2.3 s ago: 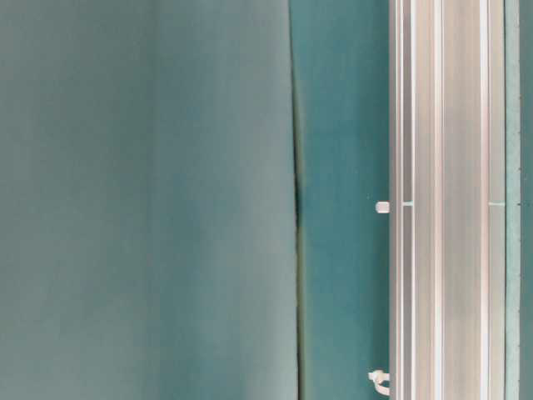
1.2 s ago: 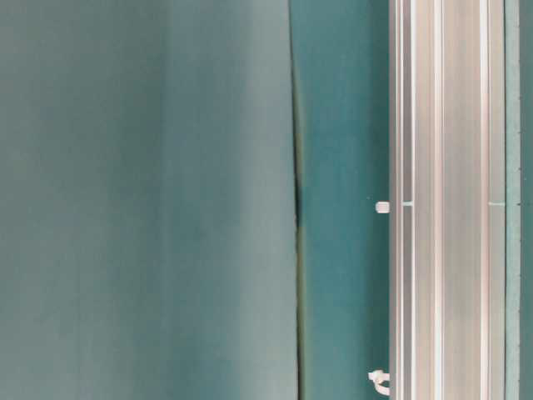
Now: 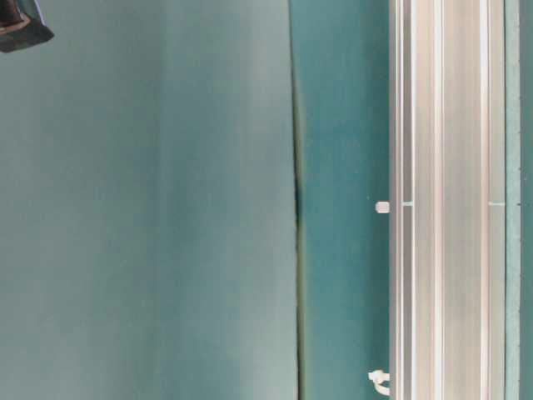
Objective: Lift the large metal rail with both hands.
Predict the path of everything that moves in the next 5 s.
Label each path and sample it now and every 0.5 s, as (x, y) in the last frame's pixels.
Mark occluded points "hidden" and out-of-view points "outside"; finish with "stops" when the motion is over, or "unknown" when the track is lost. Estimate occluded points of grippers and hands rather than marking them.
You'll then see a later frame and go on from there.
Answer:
large aluminium rail: (447, 203) (447, 203) (447, 203) (447, 203) (447, 203) (403, 205) (328, 207) (254, 209) (127, 208) (6, 202) hidden

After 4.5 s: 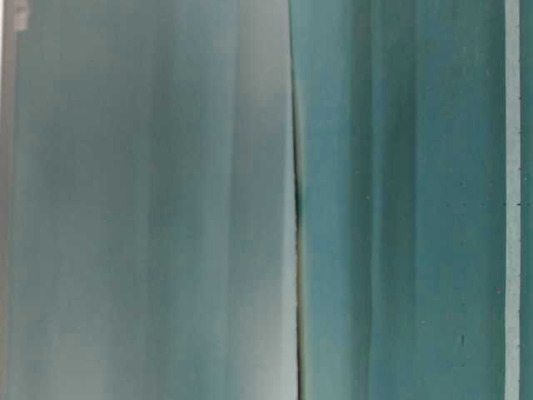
large aluminium rail: (5, 202) hidden hidden hidden (2, 202) (64, 203) (200, 208) (301, 210) (370, 206) (418, 203) (438, 203)

